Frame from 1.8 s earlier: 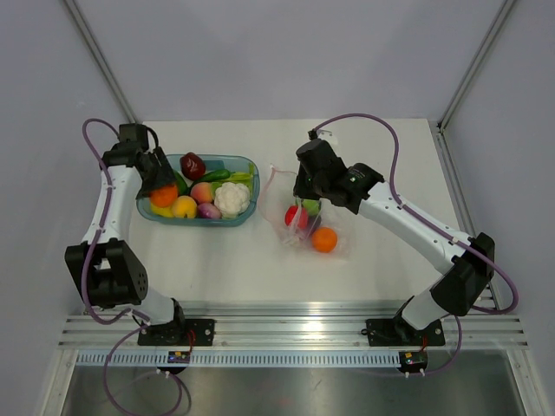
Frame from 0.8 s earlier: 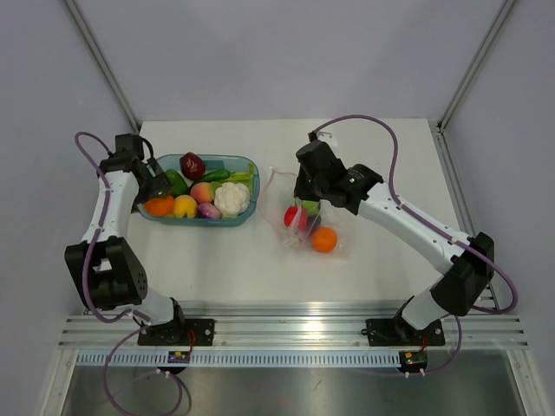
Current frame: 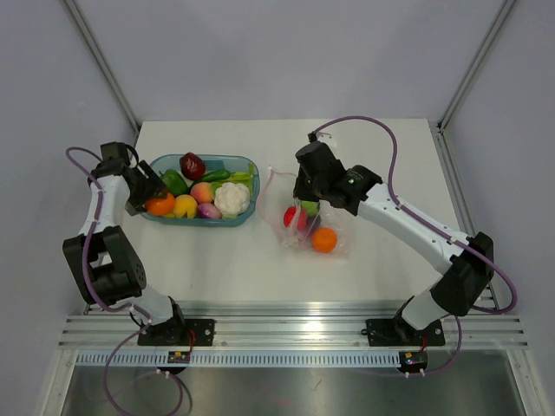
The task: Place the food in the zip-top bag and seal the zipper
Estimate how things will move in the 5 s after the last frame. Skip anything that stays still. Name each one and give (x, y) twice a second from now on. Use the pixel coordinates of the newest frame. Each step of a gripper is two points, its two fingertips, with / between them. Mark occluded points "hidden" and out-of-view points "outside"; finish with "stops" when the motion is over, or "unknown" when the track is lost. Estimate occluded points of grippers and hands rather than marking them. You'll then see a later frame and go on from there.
orange persimmon: (160, 203) (158, 199) (155, 191) (207, 182) (260, 190) (281, 216) (290, 228) stops
robot's left gripper: (146, 209)/(165, 193) (150, 207)/(162, 197) (139, 195)/(152, 185) (190, 177)/(205, 171) (253, 190)/(268, 188) (264, 202)/(291, 199) (236, 185)/(262, 180) (183, 180)/(210, 168) (174, 164)/(199, 153) (179, 165)/(204, 155) (179, 170)/(204, 161)

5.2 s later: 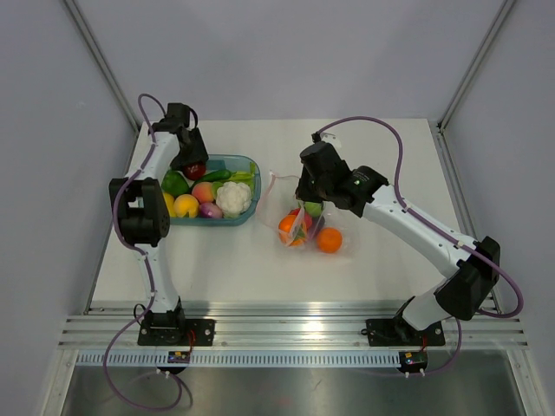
orange persimmon: (292, 230) (292, 230) (292, 230) (292, 230) (296, 231) (297, 228) (296, 223) (310, 198) (337, 213) (342, 210) (338, 213)
dark red apple: (193, 168) (193, 168) (221, 177) (263, 196) (280, 200) (292, 197) (300, 189) (300, 178) (308, 208) (315, 204) (310, 207)
clear zip-top bag: (306, 218) (306, 218) (306, 218) (306, 218) (307, 218) (306, 214) (301, 205) (303, 183) (321, 201) (324, 199) (317, 205)
round orange: (329, 239) (329, 239) (329, 239) (329, 239) (330, 239) (327, 240) (320, 241) (306, 205) (344, 226) (352, 224) (353, 228)
bright red fruit: (300, 219) (300, 219) (300, 219) (300, 219) (303, 220) (302, 218) (298, 212) (278, 192) hidden hidden (322, 211)
round green vegetable: (313, 206) (313, 206) (313, 206) (313, 206) (315, 206) (314, 204) (312, 201) hidden (331, 193) (341, 193) (341, 200)
robot's left gripper: (184, 169)/(203, 163) (180, 168)/(202, 162) (208, 174)/(232, 170) (250, 193)/(271, 192) (268, 201)/(296, 201) (247, 202)/(270, 201) (268, 214)/(268, 214) (280, 176)/(280, 176) (286, 180)/(286, 180) (285, 187)/(286, 187) (230, 179)/(248, 178)
robot's right gripper: (298, 191)/(298, 191) (298, 191)/(298, 191) (298, 191)/(298, 191) (298, 191)/(298, 191) (298, 191)/(298, 191) (300, 191)/(300, 191) (305, 190)/(305, 190) (341, 162)/(341, 162) (344, 159)/(344, 159) (337, 171)/(337, 171) (319, 177)/(319, 177)

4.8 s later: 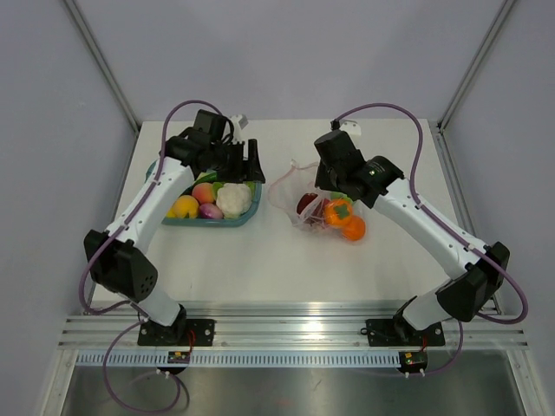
orange persimmon: (338, 213) (338, 213) (338, 213) (338, 213) (339, 214) (340, 214) (338, 214) (334, 214) (333, 214) (331, 215) (323, 215)
white cauliflower: (233, 199) (233, 199) (233, 199) (233, 200) (234, 200) (229, 195) (227, 186) (244, 189) (264, 196) (280, 201) (279, 197)
round green vegetable: (341, 200) (341, 200) (341, 200) (341, 200) (341, 200) (341, 200) (340, 200) (338, 197) (337, 196) (335, 196) (329, 200)
robot's left gripper: (244, 181)/(264, 180) (212, 193)/(239, 186) (213, 197)/(240, 188) (218, 197)/(243, 188) (220, 196)/(243, 187) (220, 189)/(237, 184) (213, 182)/(231, 177) (229, 176)/(245, 172) (258, 187)/(272, 185) (271, 192)/(285, 189) (270, 186)/(285, 181)
robot's right gripper: (322, 178)/(322, 178) (317, 177)/(317, 177) (316, 179)/(316, 179) (316, 179)/(316, 179) (314, 179)/(314, 179) (315, 179)/(315, 179) (312, 181)/(312, 181) (298, 180)/(298, 180) (296, 178)/(296, 178) (296, 178)/(296, 178) (289, 183)/(289, 183)

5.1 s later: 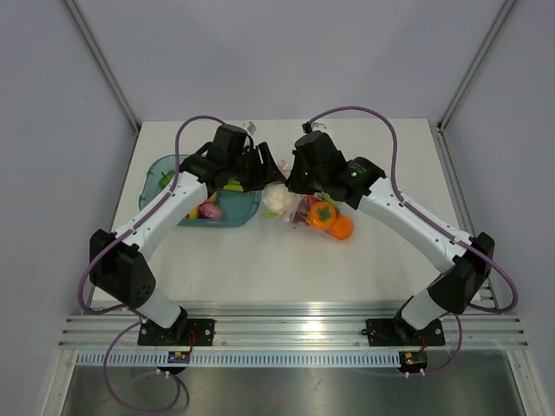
orange persimmon: (322, 215) (313, 213) (309, 212) (307, 216) (304, 221) (304, 223) (308, 223) (311, 228) (315, 235) (316, 237) (311, 221)
dark red apple: (301, 214) (299, 209) (297, 207) (296, 209) (294, 211) (294, 212) (294, 216) (294, 221) (293, 226) (293, 228) (292, 210)
white cauliflower: (279, 197) (275, 192) (273, 191) (272, 193) (272, 193) (273, 198) (278, 198) (277, 202) (277, 208) (278, 210) (284, 192)
clear zip-top bag: (312, 205) (306, 200) (303, 199) (302, 201) (302, 205) (304, 208) (307, 210) (306, 214) (305, 220) (305, 221) (302, 203)
round orange: (341, 227) (331, 226) (326, 225) (323, 229) (321, 237) (324, 236) (326, 238) (330, 242) (335, 247) (336, 249) (326, 233)
bright red fruit: (314, 205) (307, 203) (303, 202) (302, 205) (301, 207) (301, 209) (305, 207) (307, 214) (308, 221) (308, 224) (298, 210)
round green vegetable: (328, 200) (321, 200) (317, 199) (320, 201) (324, 205) (324, 205) (329, 205) (330, 209) (329, 213) (329, 214) hidden
robot's left gripper: (270, 186)/(285, 180) (266, 181)/(282, 173) (263, 180)/(278, 171) (262, 184)/(276, 175) (258, 182)/(273, 173) (259, 188)/(274, 178) (262, 186)/(279, 177) (264, 182)/(290, 169) (245, 170)/(264, 164) (247, 218)/(257, 214) (263, 215)/(265, 214)
robot's right gripper: (287, 184)/(287, 184) (284, 184)/(284, 184) (283, 183)/(283, 183) (273, 188)/(273, 188) (277, 191)/(277, 191) (276, 194)/(276, 194) (284, 186)/(284, 186) (281, 192)/(281, 192) stops

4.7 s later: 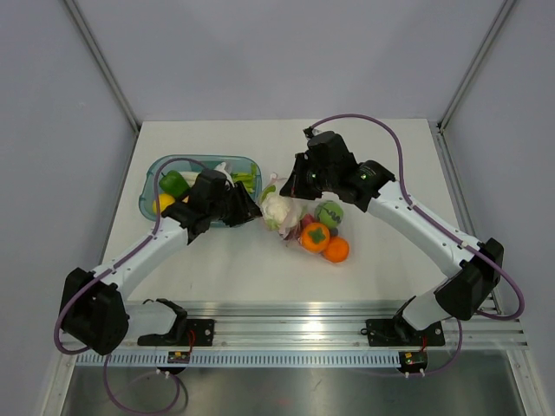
orange persimmon: (316, 237) (308, 208) (316, 189) (334, 195) (332, 203) (331, 205) (331, 205) (330, 205) (331, 207) (330, 209) (325, 208)
dark red apple: (293, 228) (291, 195) (294, 178) (304, 196) (305, 214) (304, 218) (303, 219) (303, 220) (304, 219) (304, 214) (300, 209)
white cauliflower: (278, 210) (290, 176) (304, 158) (313, 175) (309, 195) (307, 200) (306, 201) (305, 203) (307, 203) (310, 198) (309, 193)
clear zip-top bag: (305, 221) (300, 187) (303, 168) (316, 181) (313, 201) (312, 205) (311, 206) (310, 207) (311, 206) (311, 203) (307, 199)
round orange: (336, 249) (317, 218) (319, 196) (337, 201) (341, 206) (342, 206) (342, 206) (342, 206) (343, 207) (341, 209) (334, 211)
bright red fruit: (308, 224) (290, 197) hidden hidden hidden hidden hidden hidden hidden hidden hidden
round green vegetable: (329, 214) hidden hidden hidden hidden hidden hidden hidden hidden (325, 184) (322, 183)
robot's left gripper: (254, 216)/(263, 213) (266, 206)/(266, 206) (279, 165)/(279, 165) (291, 201)/(293, 201) (266, 177)/(279, 174) (269, 185)/(286, 181) (264, 176)/(284, 175) (275, 196)/(288, 183) (291, 189)/(292, 189) (286, 179)/(286, 178) (282, 169)/(282, 168)
robot's right gripper: (282, 192)/(282, 192) (289, 188)/(289, 188) (319, 136)/(319, 136) (319, 163)/(319, 163) (318, 181)/(318, 181) (310, 182)/(312, 182) (309, 183)/(311, 183) (308, 184)/(310, 183) (303, 186)/(318, 184) (335, 223)/(352, 213) (318, 236)/(332, 221)

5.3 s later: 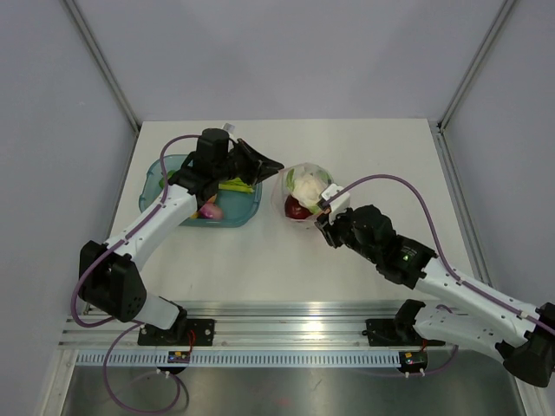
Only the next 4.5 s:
orange persimmon: (322, 206) (318, 203) (317, 198) (316, 194) (315, 196) stops
white cauliflower: (308, 190) (304, 187) (302, 184) (300, 182) (299, 184) (297, 183) stops
robot's left gripper: (282, 167)/(282, 166) (275, 157)/(275, 157) (268, 127)/(268, 126) (282, 164)/(282, 163) (272, 166)/(273, 166) (270, 165)/(270, 165) (270, 164)/(270, 164) (264, 170)/(272, 159) (233, 166)/(251, 171) (251, 172)/(258, 188)
robot's right gripper: (316, 223)/(322, 216) (327, 199)/(327, 199) (357, 143)/(357, 143) (344, 173)/(357, 165) (318, 175)/(334, 155) (311, 198)/(326, 174) (320, 207)/(334, 185) (325, 188)/(325, 188) (327, 182)/(327, 182) (324, 183)/(324, 183)

